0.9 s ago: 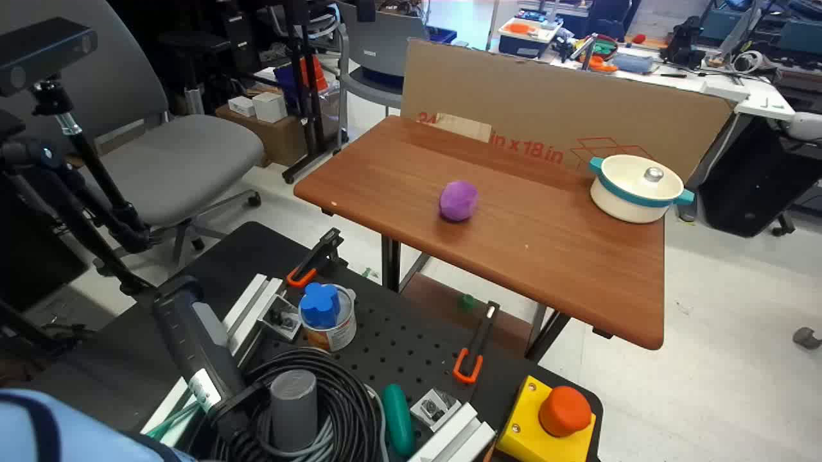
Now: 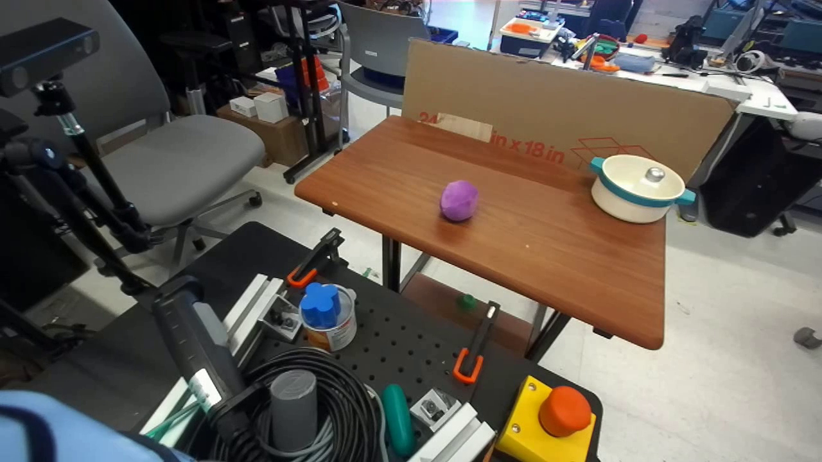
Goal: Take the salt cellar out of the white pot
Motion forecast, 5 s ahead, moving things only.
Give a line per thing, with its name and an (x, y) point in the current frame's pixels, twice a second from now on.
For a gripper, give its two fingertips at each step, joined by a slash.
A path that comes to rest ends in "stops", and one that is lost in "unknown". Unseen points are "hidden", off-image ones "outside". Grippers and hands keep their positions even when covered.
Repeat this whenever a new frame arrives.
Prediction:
white salt cellar with silver cap: (643, 191) (643, 191) (643, 191) (643, 191) (643, 191) (643, 191) (632, 181) (629, 148) (606, 64) (558, 128) (538, 169)
gripper: outside (676, 46)/(591, 33) (726, 110)/(650, 87) (713, 151)/(656, 119) (702, 164)/(655, 134) (680, 182)/(640, 155) (648, 177)/(627, 163) (649, 137)/(637, 128) (631, 52)/(618, 44) (576, 124)/(564, 116) (551, 163)/(540, 155)

